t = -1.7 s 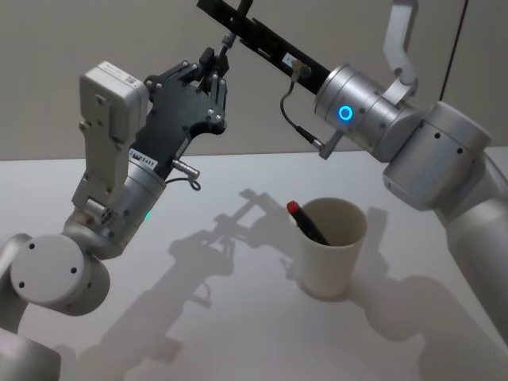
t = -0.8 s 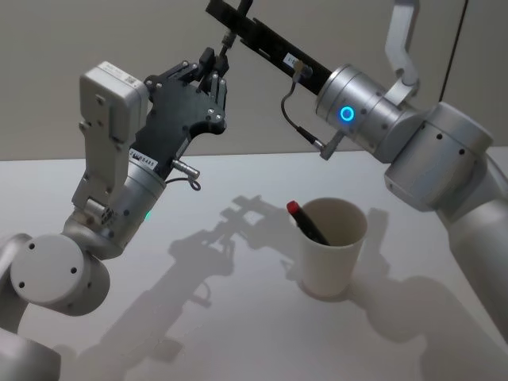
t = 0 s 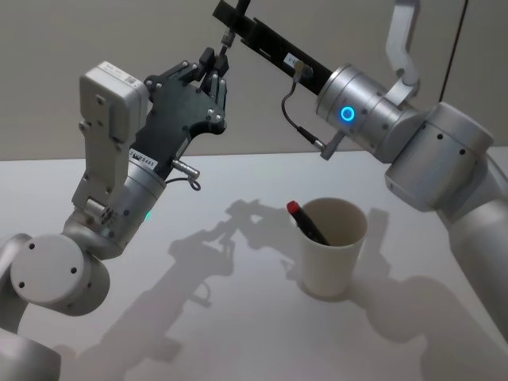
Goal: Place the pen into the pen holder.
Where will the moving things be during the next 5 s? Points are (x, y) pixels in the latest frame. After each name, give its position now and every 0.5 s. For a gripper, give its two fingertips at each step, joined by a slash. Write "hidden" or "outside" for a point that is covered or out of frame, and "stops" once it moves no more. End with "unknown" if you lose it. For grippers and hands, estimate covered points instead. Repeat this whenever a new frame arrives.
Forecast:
black pen: (224, 48) (224, 48) (224, 48) (244, 39) (276, 22) (309, 6) (332, 12) (352, 24) (356, 54) (349, 95) (342, 137)
robot's left gripper: (212, 56)/(220, 60) (212, 56)/(220, 60) (202, 47)/(234, 63) (189, 41)/(248, 71) stops
robot's right gripper: (220, 6)/(225, 9) (220, 6)/(225, 9) (220, 6)/(225, 9) (221, 6)/(225, 9) outside outside outside outside (341, 18)/(347, 12) (337, 107)/(342, 100) (325, 137)/(330, 130)

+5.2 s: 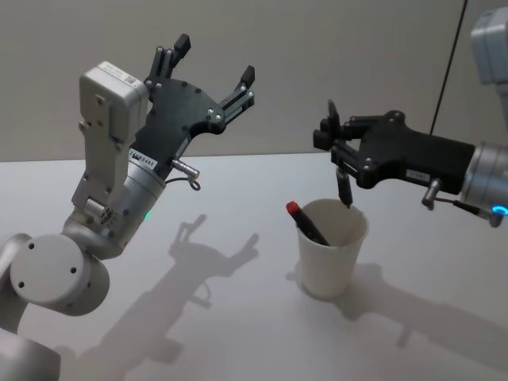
black pen: (340, 154) (326, 158) (321, 180) (321, 210) (317, 226) (314, 229) stops
robot's left gripper: (188, 41)/(248, 71) (188, 41)/(248, 71) (188, 41)/(248, 71) (188, 41)/(248, 71) (188, 41)/(248, 71) (188, 41)/(248, 71) (188, 41)/(248, 71) (188, 41)/(248, 71) (200, 76)/(256, 104) (211, 133)/(262, 159) (211, 134)/(261, 160)
robot's right gripper: (316, 135)/(321, 128) (302, 139)/(306, 132) (296, 155)/(301, 148) (296, 162)/(303, 153) (288, 173)/(307, 146) (288, 167)/(319, 124) (321, 101)/(360, 61) (368, 55)/(418, 20) (419, 29)/outside (430, 35)/(492, 8) (412, 89)/(470, 67)

